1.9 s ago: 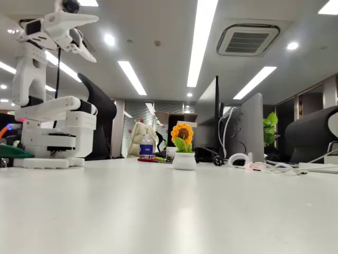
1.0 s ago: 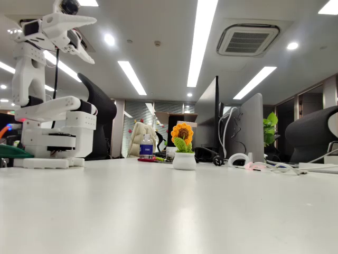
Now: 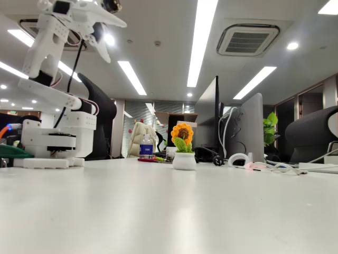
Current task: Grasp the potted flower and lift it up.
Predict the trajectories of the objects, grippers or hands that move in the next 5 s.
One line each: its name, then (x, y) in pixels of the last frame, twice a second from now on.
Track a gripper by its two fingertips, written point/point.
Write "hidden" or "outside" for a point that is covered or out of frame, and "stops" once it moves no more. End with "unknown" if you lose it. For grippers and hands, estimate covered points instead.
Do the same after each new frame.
gripper: (119, 24)/(134, 56) (141, 49)/(145, 73) (161, 66)/(158, 85) (175, 81)/(166, 96) (185, 104)/(173, 114) (188, 118)/(175, 124) (190, 122)/(176, 128) (191, 128)/(177, 132) (191, 132)/(178, 136) (192, 132)/(178, 135) (188, 136)/(174, 139)

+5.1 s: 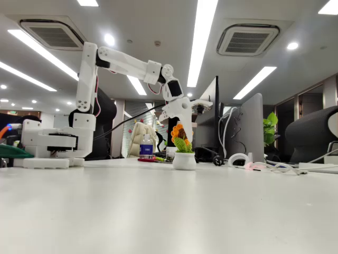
crocheted sunflower in white pot: (184, 147) (184, 147) (184, 147) (186, 147) (187, 140) (180, 110) (165, 85) (142, 65) (120, 45) (111, 37) (111, 37)
gripper: (188, 136)/(175, 139) (187, 138)/(174, 140) (187, 138)/(174, 140) (189, 146)/(186, 146) (189, 144)/(188, 144) (185, 115)/(185, 115) (163, 74)/(163, 74) (130, 53)/(130, 54) (114, 38)/(114, 39) (107, 33)/(108, 33) (107, 33)/(108, 33)

